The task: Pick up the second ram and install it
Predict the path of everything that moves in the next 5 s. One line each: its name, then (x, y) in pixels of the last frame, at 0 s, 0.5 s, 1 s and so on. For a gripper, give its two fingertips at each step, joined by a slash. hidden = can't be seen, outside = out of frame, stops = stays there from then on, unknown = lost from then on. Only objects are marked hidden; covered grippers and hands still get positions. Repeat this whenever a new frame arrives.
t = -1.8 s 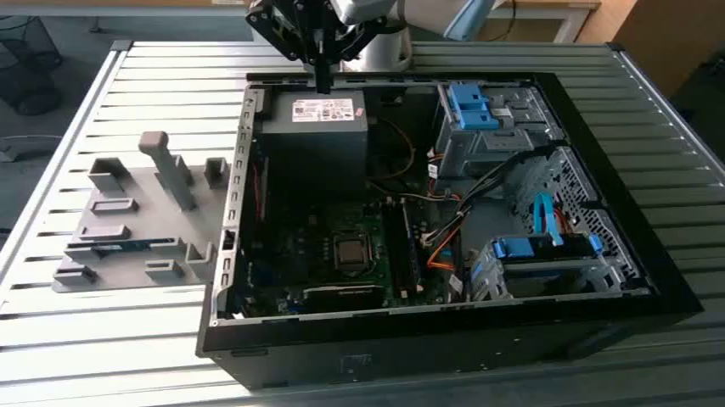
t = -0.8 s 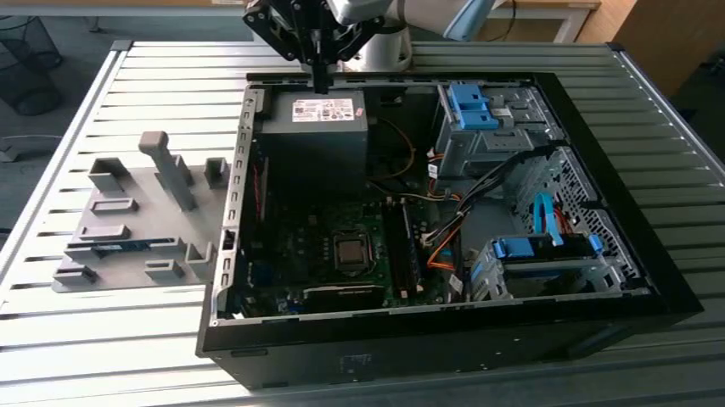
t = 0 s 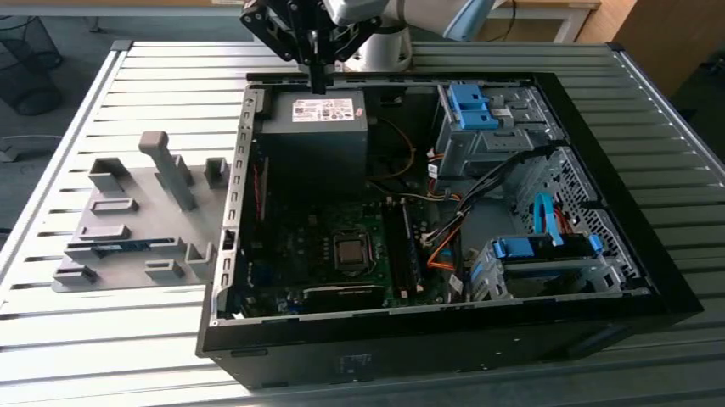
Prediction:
gripper: (320, 93)/(320, 93) (319, 93)/(318, 93) (317, 93)/(316, 93) (315, 94)/(315, 94) (314, 94)/(313, 94) (312, 94)/(312, 94) (311, 95)/(310, 95) (310, 95)/(309, 95) stops

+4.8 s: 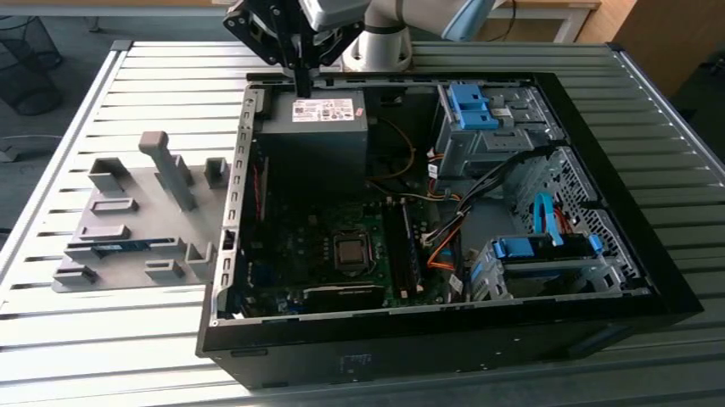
gripper: (306, 96)/(305, 96) (303, 97)/(303, 96) (299, 97)/(299, 97) (296, 97)/(295, 97) (293, 98)/(293, 98) (291, 98)/(291, 98) (289, 99)/(288, 99) (286, 99)/(286, 99) (285, 100)/(284, 100) stops

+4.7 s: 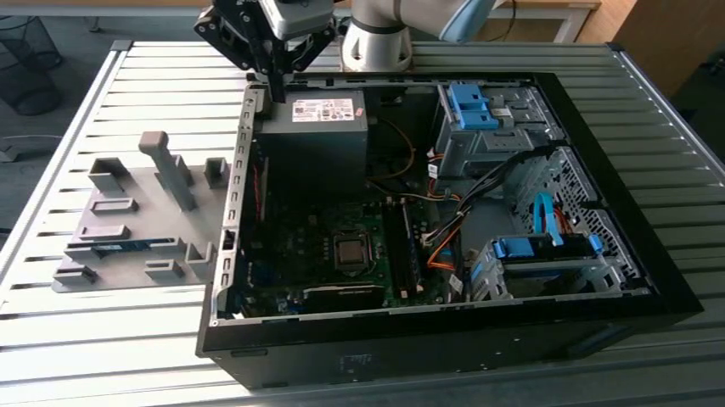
gripper: (282, 101)/(281, 101) (279, 101)/(279, 101) (276, 102)/(276, 102) (273, 102)/(272, 102) (268, 102)/(267, 102) (263, 103)/(262, 103) (259, 103)/(258, 103) (257, 104)/(256, 104) stops

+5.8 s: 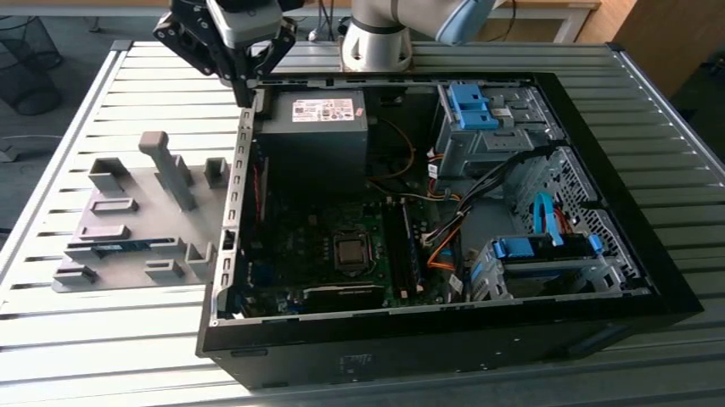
gripper: (248, 105)/(248, 105) (245, 106)/(244, 105) (242, 106)/(242, 106) (238, 106)/(237, 106) (234, 106)/(234, 106) (233, 107)/(232, 107) (231, 107)/(231, 107) (231, 107)/(231, 107) (229, 107)/(229, 107) (224, 107)/(223, 107) (214, 108)/(213, 108)

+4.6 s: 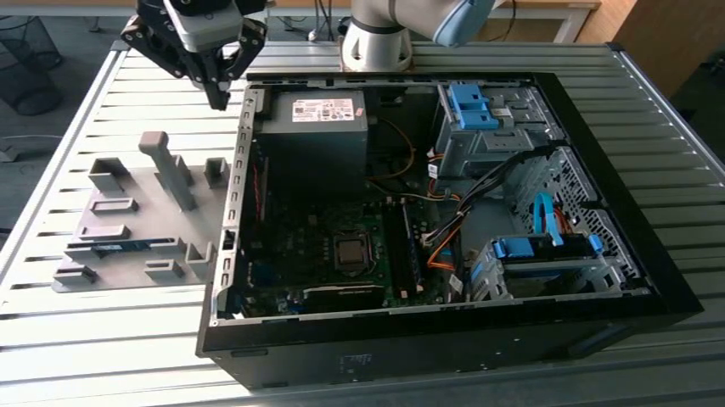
gripper: (222, 107)/(222, 107) (211, 108)/(211, 108) (198, 110)/(198, 110) (186, 117)/(186, 117) (171, 121)/(171, 121) (156, 124)/(155, 124) (141, 128)/(141, 128) (131, 129)/(131, 129) (131, 129)/(131, 129) (130, 129)/(129, 129) (122, 131)/(121, 131)

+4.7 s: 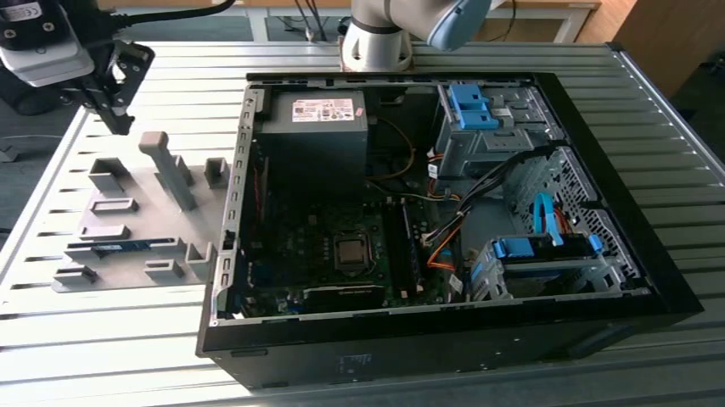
gripper: (127, 130)/(126, 130) (119, 131)/(118, 131) (116, 131)/(115, 131) (116, 131)/(115, 131) (115, 131)/(115, 131) (105, 136)/(104, 136) (92, 142)/(92, 142) stops

